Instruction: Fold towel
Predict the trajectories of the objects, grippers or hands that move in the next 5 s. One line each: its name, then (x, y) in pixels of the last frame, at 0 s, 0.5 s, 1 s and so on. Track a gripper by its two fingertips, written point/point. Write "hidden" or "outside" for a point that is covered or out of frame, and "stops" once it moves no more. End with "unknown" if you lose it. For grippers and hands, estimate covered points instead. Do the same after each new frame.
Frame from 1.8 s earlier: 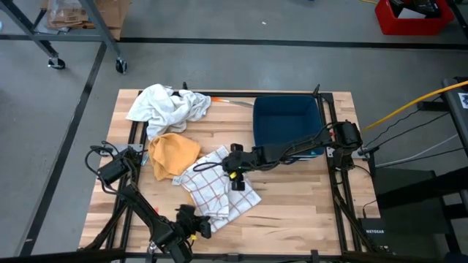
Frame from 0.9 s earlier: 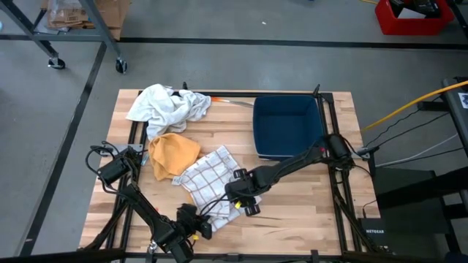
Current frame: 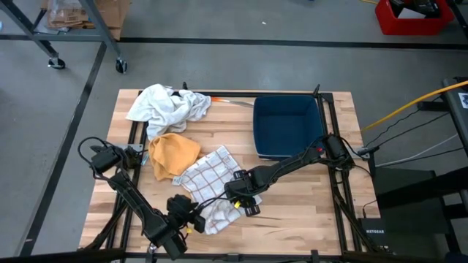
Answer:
robot's left gripper: (200, 203)/(205, 206) (217, 221)/(220, 225) (222, 224)/(225, 228) (212, 207)/(216, 211) (195, 198)/(201, 200) (196, 202)/(202, 204) (212, 215)/(215, 220) (215, 216)/(218, 221) (216, 218)/(218, 224) (217, 220)/(218, 222) (222, 232)/(222, 233)
robot's right gripper: (242, 203)/(239, 195) (242, 202)/(239, 193) (242, 202)/(239, 193) (241, 202)/(238, 193) (241, 202)/(238, 193) (239, 203)/(236, 194) (244, 204)/(241, 195) (246, 207)/(242, 198) (245, 208)/(241, 199) (246, 207)/(244, 204) (255, 214)/(254, 214)

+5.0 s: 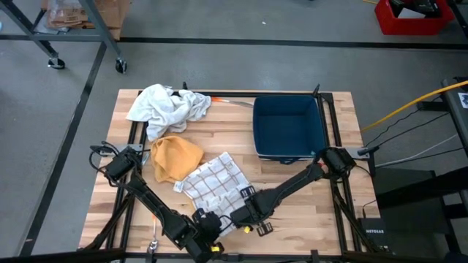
orange towel: (187, 171) (189, 174) (191, 176) (193, 177) stops
robot's left gripper: (222, 232)/(222, 233) (223, 243)/(223, 243) (200, 208)/(200, 208) (194, 189)/(195, 190) (191, 180)/(195, 185) (195, 185)/(199, 190) (196, 187)/(200, 192) (195, 187)/(199, 192) (191, 184)/(196, 189) (182, 175)/(186, 180) (182, 175)/(186, 180)
robot's right gripper: (255, 214)/(254, 214) (245, 212)/(245, 212) (222, 180)/(222, 180) (215, 164)/(215, 163) (215, 166)/(214, 159) (216, 175)/(215, 166) (217, 180)/(215, 172) (218, 180)/(216, 172) (216, 176)/(214, 167) (227, 187)/(224, 178) (235, 192)/(232, 184)

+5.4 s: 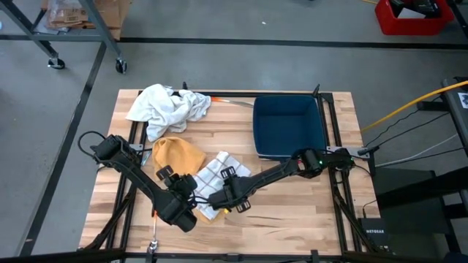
white checkered towel: (216, 186) (223, 185) (231, 185) (238, 190) (246, 195) (269, 201) (286, 204) stops
orange towel: (195, 177) (198, 177) (202, 177) (204, 178) (206, 180) (209, 182) stops
robot's left gripper: (182, 175)/(186, 180) (185, 170)/(190, 174) (186, 163)/(191, 167) (177, 162)/(181, 165) stops
robot's right gripper: (236, 191)/(233, 184) (241, 189)/(240, 187) (247, 190)/(246, 189) (254, 196)/(254, 196) (265, 204)/(265, 204) (291, 208)/(290, 207) (310, 213)/(309, 213) (312, 212)/(312, 211) (310, 212)/(309, 211) (311, 214)/(307, 208) (311, 219)/(309, 210)

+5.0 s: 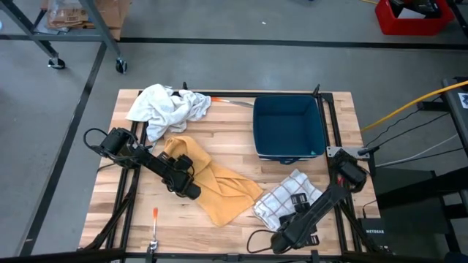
orange towel: (211, 183) (211, 183) (211, 183) (213, 185) (216, 187) (220, 190) stops
robot's left gripper: (174, 161)/(178, 165) (174, 161)/(178, 164) (172, 163)/(176, 167) (171, 165)/(175, 168) (176, 169)/(180, 172) (192, 173)/(196, 178) (194, 152)/(194, 159) (161, 128)/(164, 134) (177, 157)/(179, 161) (193, 177)/(195, 182) (189, 190)/(189, 196)
robot's right gripper: (311, 219)/(309, 210) (297, 193)/(300, 183) (311, 165)/(312, 154) (309, 147)/(311, 138) (291, 168)/(292, 161) (284, 177)/(285, 170) (279, 184)/(280, 176) (278, 183)/(279, 176) (266, 182)/(268, 175) (251, 184)/(253, 176) (250, 185)/(251, 178)

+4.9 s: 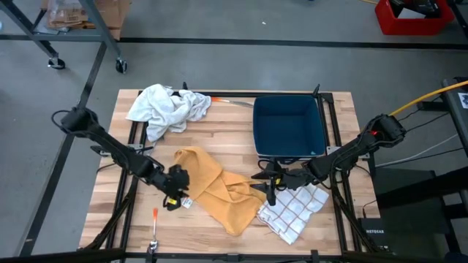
robot's left gripper: (189, 191)/(189, 196) (189, 190)/(188, 196) (196, 195)/(195, 198) (208, 193)/(208, 193) (223, 183)/(223, 183) (224, 183)/(224, 183) (225, 183)/(225, 183) (223, 177)/(223, 178) (202, 174)/(203, 179) (177, 188)/(181, 191) (182, 197)/(187, 200)
robot's right gripper: (250, 185)/(251, 178) (250, 185)/(251, 178) (250, 185)/(251, 177) (247, 185)/(247, 177) (234, 185)/(235, 176) (226, 183)/(227, 173) (226, 181)/(226, 181) stops

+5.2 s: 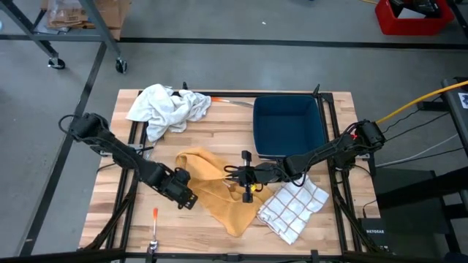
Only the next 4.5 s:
orange towel: (223, 191) (223, 191) (223, 191) (218, 166) (210, 125) (204, 102) (199, 105) stops
robot's left gripper: (182, 197)/(187, 200) (182, 189)/(187, 192) (183, 191)/(183, 191) (183, 166)/(183, 166) (176, 123)/(176, 123) (145, 70)/(145, 70) (130, 54)/(130, 54) (132, 65)/(132, 65) (131, 65)/(131, 65) (147, 96)/(147, 96)
robot's right gripper: (226, 179)/(226, 178) (226, 179)/(226, 178) (221, 172)/(221, 171) (220, 142)/(220, 141) (236, 67)/(237, 67) (262, 26)/(263, 26) (265, 21)/(265, 21) (258, 35)/(258, 34) (278, 18)/(278, 17) (278, 46)/(279, 46)

